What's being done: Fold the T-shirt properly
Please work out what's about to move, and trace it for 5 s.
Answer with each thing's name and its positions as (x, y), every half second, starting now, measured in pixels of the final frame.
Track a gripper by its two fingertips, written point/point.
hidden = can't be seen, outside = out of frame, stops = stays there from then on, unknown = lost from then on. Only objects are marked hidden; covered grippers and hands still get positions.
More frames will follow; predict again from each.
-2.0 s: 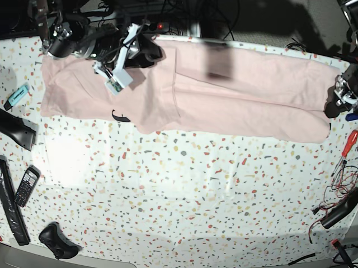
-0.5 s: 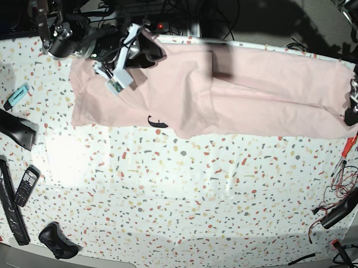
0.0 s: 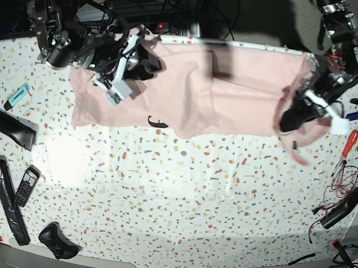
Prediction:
pink T-shirt: (197, 92) (185, 92) (179, 91) (177, 90) stops
robot's left gripper: (283, 135)/(282, 135) (237, 125)/(236, 125) (217, 124)/(216, 123) (195, 115)/(186, 109) (229, 140)/(216, 130) (263, 122)/(248, 116) (259, 111)/(249, 108) (225, 114)/(225, 114) (181, 92)/(176, 87) (215, 126)/(208, 121) (188, 102)/(181, 97)

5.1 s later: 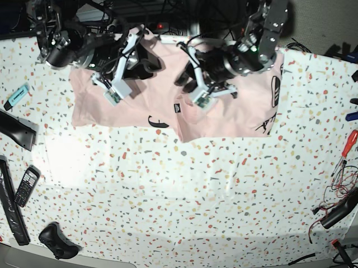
pink T-shirt: (176, 90) (176, 90) (176, 90) (170, 91) (163, 93) (163, 93) (163, 93) (163, 93) (166, 93) (177, 95) (194, 99)
robot's left gripper: (179, 97)/(173, 91) (142, 72)/(137, 64) (221, 128)/(213, 122) (192, 111)/(185, 106) (177, 132)/(170, 127) (216, 162)/(208, 158) (292, 139)/(284, 138) (301, 134)/(293, 132) (301, 134)/(293, 132) (303, 130)/(295, 128) (303, 128)/(295, 127)
robot's right gripper: (159, 74)/(153, 82) (163, 76)/(156, 84) (159, 74)/(153, 82) (159, 74)/(153, 82) (161, 74)/(155, 81) (101, 101)/(87, 110) (63, 97)/(52, 101) (73, 87)/(63, 88) (96, 91)/(94, 92) (87, 114)/(85, 115) (166, 125)/(164, 126)

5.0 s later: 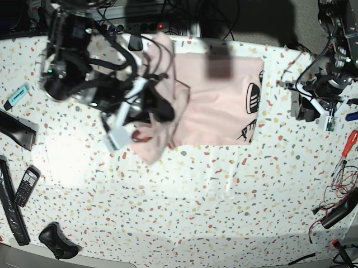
pink T-shirt: (194, 99) (213, 102) (213, 100) (214, 98) (214, 98) (211, 97) (209, 107) (207, 118) (208, 119) stops
robot's left gripper: (303, 128)/(295, 127) (303, 128)/(295, 126) (303, 128)/(295, 126) (302, 129)/(294, 127) (262, 98)/(262, 98) (250, 75)/(250, 75) (252, 109)/(252, 109) (243, 143)/(243, 143) (260, 153)/(260, 153) (250, 108)/(250, 108) (239, 120)/(239, 120)
robot's right gripper: (166, 125)/(164, 126) (233, 132)/(231, 134) (258, 122)/(250, 130) (263, 137)/(255, 145) (183, 150)/(182, 150) (172, 139)/(171, 139) (166, 130)/(166, 130) (182, 90)/(182, 90) (158, 129)/(158, 130) (153, 146)/(152, 146) (179, 109)/(179, 109)

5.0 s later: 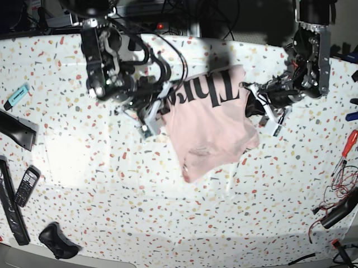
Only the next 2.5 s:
robot's left gripper: (239, 120)/(239, 120) (247, 124)/(247, 124) (293, 95)/(293, 95) (294, 20)/(294, 20) outside outside
robot's right gripper: (179, 109)/(179, 109) (167, 107)/(167, 107) (114, 79)/(113, 79) (99, 14)/(99, 14) outside (112, 7)/(112, 7)

